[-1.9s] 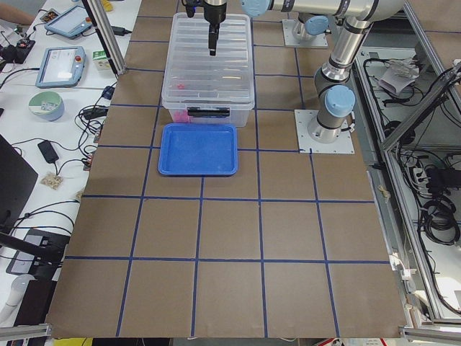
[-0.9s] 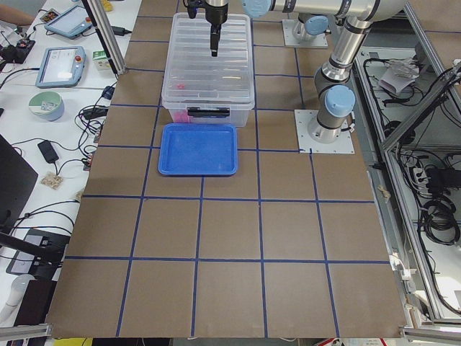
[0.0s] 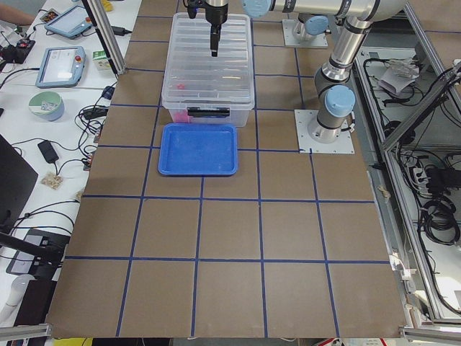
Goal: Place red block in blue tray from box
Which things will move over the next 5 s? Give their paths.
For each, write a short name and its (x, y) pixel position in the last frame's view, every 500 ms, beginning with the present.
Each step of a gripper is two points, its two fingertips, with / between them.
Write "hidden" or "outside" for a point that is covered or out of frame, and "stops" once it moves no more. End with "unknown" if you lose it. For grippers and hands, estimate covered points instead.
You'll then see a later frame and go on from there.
clear ribbed plastic lid: (210, 56) (210, 56) (210, 56) (210, 52) (210, 47) (210, 42) (211, 35) (211, 29) stops
black robot gripper: (215, 56)/(215, 52) (215, 57)/(215, 52) (215, 57)/(215, 53) (215, 57)/(215, 53) (215, 57)/(215, 53) (215, 59)/(215, 55) (216, 73)/(216, 68) (217, 87)/(217, 81) (220, 96)/(220, 90) (224, 101)/(224, 95) (227, 105)/(227, 99)

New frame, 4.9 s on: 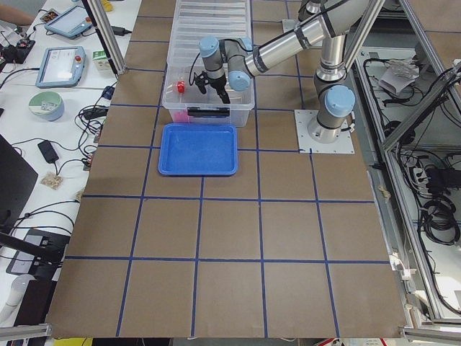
red block: hidden hidden hidden (215, 101) (210, 96) (206, 102) (204, 126) (204, 140) (204, 147) stops
clear ribbed plastic lid: (211, 25) (211, 25) (211, 25) (211, 25) (211, 25) (211, 25) (211, 25) (211, 25) (211, 25) (211, 33) (210, 45)
black robot gripper: (228, 105)/(227, 99) (227, 107)/(226, 103) (225, 108)/(225, 104) (220, 104)/(220, 100) (213, 100)/(213, 95) (208, 107)/(208, 102) (204, 131)/(204, 126) (202, 144)/(202, 138) (201, 150)/(201, 144) (200, 125)/(201, 119) (201, 87)/(202, 81)

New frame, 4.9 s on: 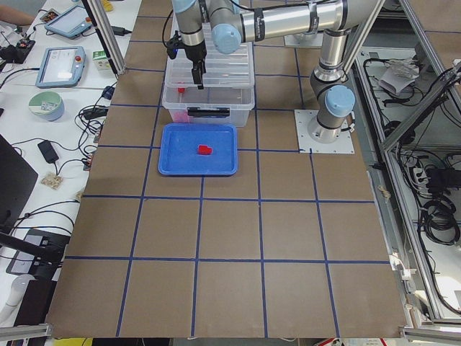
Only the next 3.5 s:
clear ribbed plastic lid: (210, 44) (210, 49) (210, 53) stops
black robot gripper: (200, 89)/(201, 84) (206, 77)/(207, 72) (212, 64)/(213, 60) (216, 57)/(216, 53) stops

